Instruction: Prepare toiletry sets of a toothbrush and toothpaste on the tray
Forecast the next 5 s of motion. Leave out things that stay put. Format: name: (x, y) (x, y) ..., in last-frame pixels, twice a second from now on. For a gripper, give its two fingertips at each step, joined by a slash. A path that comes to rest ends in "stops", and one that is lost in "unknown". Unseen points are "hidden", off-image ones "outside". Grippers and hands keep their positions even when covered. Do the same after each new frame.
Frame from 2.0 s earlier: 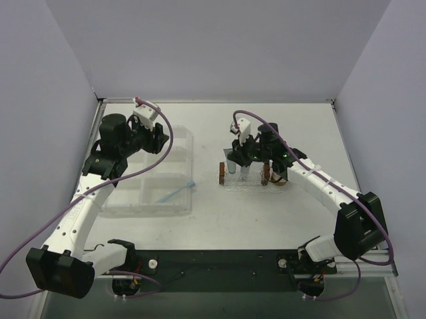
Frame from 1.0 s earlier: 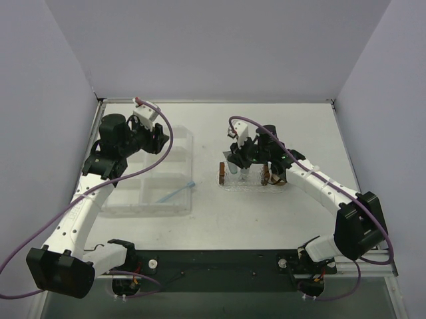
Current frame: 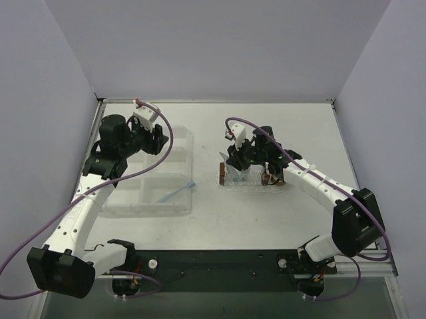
robot's right gripper: (226, 162)/(229, 158) (226, 162)/(230, 157) (224, 160)/(227, 154) (221, 154)/(225, 148) (221, 158)/(224, 153) (222, 156)/(224, 153) (224, 154)/(225, 153) stops

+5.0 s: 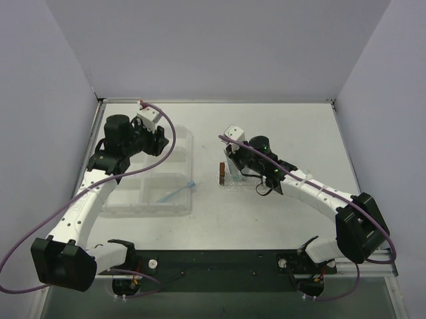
robot's left gripper: (158, 134)/(168, 140) (158, 135)/(168, 141) (158, 136)/(168, 142) (158, 136)/(168, 142) (158, 136)/(168, 142) (158, 136)/(168, 142) (158, 136)/(168, 142) (158, 136)/(168, 142) (158, 137)/(168, 143) (159, 139)/(169, 146) (159, 141)/(169, 149)
robot's right gripper: (226, 153)/(228, 152) (226, 153)/(227, 151) (226, 153)/(228, 152) (226, 156)/(230, 152) (230, 156)/(232, 153) (232, 156)/(233, 154) (233, 157)/(235, 156) (234, 158)/(237, 155) (236, 160)/(240, 155) (232, 155)/(240, 145) (230, 154)/(237, 143)

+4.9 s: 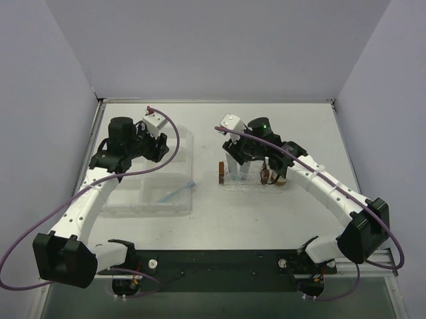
robot's left gripper: (159, 141)/(169, 149) (159, 145)/(169, 153) (159, 145)/(169, 153) (159, 146)/(169, 154) (159, 146)/(169, 154) (159, 146)/(169, 154) (159, 146)/(169, 154) (158, 147)/(168, 155) (171, 160)/(179, 170) (177, 175)/(182, 186) (174, 186)/(178, 196)
robot's right gripper: (230, 153)/(238, 142) (229, 160)/(236, 150) (228, 161)/(231, 156) (229, 160)/(230, 157) (228, 160)/(230, 158) (228, 160)/(230, 158) (228, 161)/(232, 155) (227, 149)/(235, 139) (232, 144)/(245, 131) (243, 146)/(258, 134) (243, 148)/(257, 137)

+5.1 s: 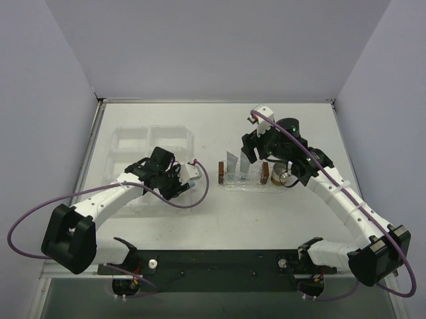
light blue toothbrush: (177, 193) (177, 193) (177, 193) (177, 193) (176, 190) (178, 170) (193, 158) (204, 156) (207, 158) (207, 160) (210, 156)
robot's left gripper: (174, 186)/(178, 196) (176, 187)/(179, 196) (176, 187)/(180, 196) (178, 190)/(179, 194) (176, 188)/(177, 190) (180, 162)/(181, 164) (199, 156)/(200, 157) (208, 155)/(209, 157) (212, 156)/(212, 158) (212, 160)/(212, 162) (212, 161)/(213, 163)
robot's right gripper: (242, 148)/(257, 137) (242, 149)/(256, 138) (242, 150)/(256, 139) (242, 151)/(255, 139) (241, 151)/(255, 140) (239, 151)/(254, 139) (226, 147)/(237, 133) (212, 157)/(220, 142) (206, 158)/(212, 145) (206, 155)/(210, 148) (205, 155)/(208, 150)

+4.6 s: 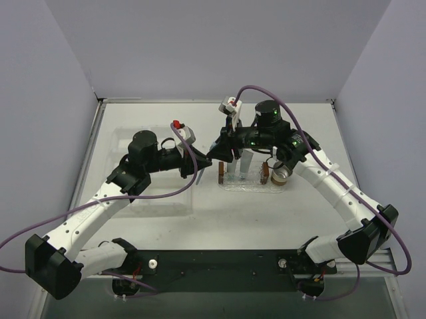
light blue toothbrush: (207, 160) (211, 155) (215, 150) (233, 145) (262, 140) (273, 150) (270, 148) (266, 149) (262, 150) (260, 153) (259, 155)
robot's left gripper: (212, 160)/(212, 162) (212, 161)/(213, 163) (209, 155)/(214, 168) (201, 150)/(211, 169) (189, 145)/(201, 164) (178, 143)/(193, 159) (169, 139)/(186, 154) stops
robot's right gripper: (207, 155)/(210, 148) (205, 154)/(207, 151) (208, 153)/(210, 149) (226, 143)/(229, 139) (259, 138)/(263, 135) (270, 149)/(274, 146) (266, 145)/(269, 142) (261, 146)/(265, 143) (259, 148)/(262, 145) (258, 151)/(261, 149) (257, 151)/(260, 149)

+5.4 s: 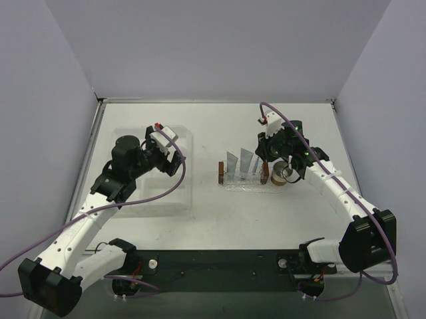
robot's left gripper: (169, 141)/(185, 156) (170, 142)/(185, 158) (170, 143)/(185, 158) (170, 143)/(185, 159) (170, 144)/(185, 160) (170, 144)/(185, 160) (170, 145)/(185, 160) (170, 145)/(185, 160) (169, 144)/(184, 160) (157, 140)/(177, 152) (125, 135)/(148, 139)
robot's right gripper: (256, 151)/(260, 149) (255, 153)/(259, 151) (254, 154)/(258, 152) (255, 154)/(258, 152) (254, 154)/(258, 152) (254, 154)/(258, 152) (254, 155)/(259, 152) (255, 156)/(261, 152) (260, 157)/(268, 153) (284, 142)/(309, 137) (304, 138)/(336, 139)

